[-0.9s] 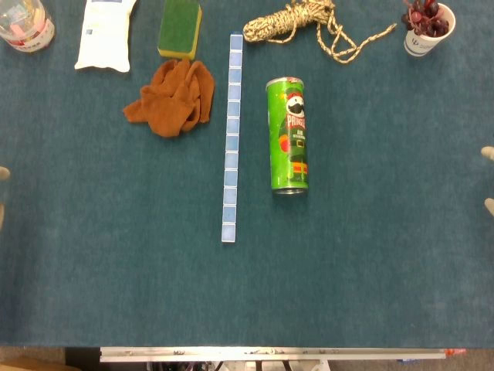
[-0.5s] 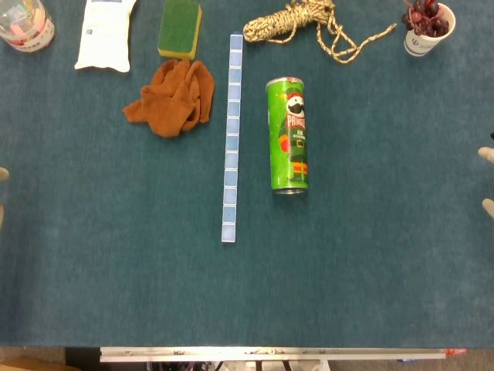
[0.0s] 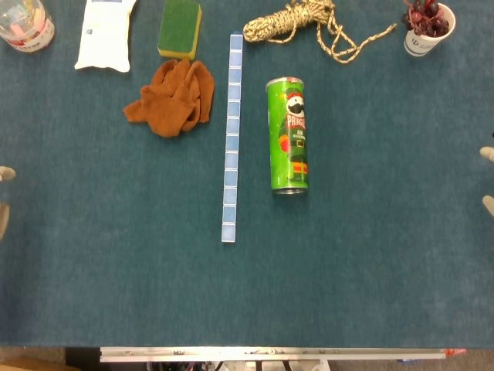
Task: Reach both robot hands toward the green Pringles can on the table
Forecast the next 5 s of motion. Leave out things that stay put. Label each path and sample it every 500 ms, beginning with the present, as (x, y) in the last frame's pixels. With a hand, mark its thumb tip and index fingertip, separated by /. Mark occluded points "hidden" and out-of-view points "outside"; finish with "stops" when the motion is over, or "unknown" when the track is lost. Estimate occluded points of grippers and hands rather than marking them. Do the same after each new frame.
left robot hand: (5, 206)/(12, 174) (8, 207)/(15, 157) (2, 206)/(15, 151) (0, 205)/(14, 147) (0, 205)/(12, 140) (0, 202)/(19, 141) (14, 192)/(46, 134) (32, 178)/(80, 136) (37, 183)/(94, 156) (47, 201)/(106, 181) (59, 214)/(117, 200)
right robot hand: (486, 199)/(483, 151) (489, 191)/(484, 141) (492, 194)/(483, 141) (492, 195)/(483, 140) (492, 194)/(482, 135) (492, 198)/(469, 140) (455, 196)/(412, 149) (400, 194)/(347, 159) (370, 206)/(312, 180) (355, 222)/(294, 202) (353, 225)/(293, 207)

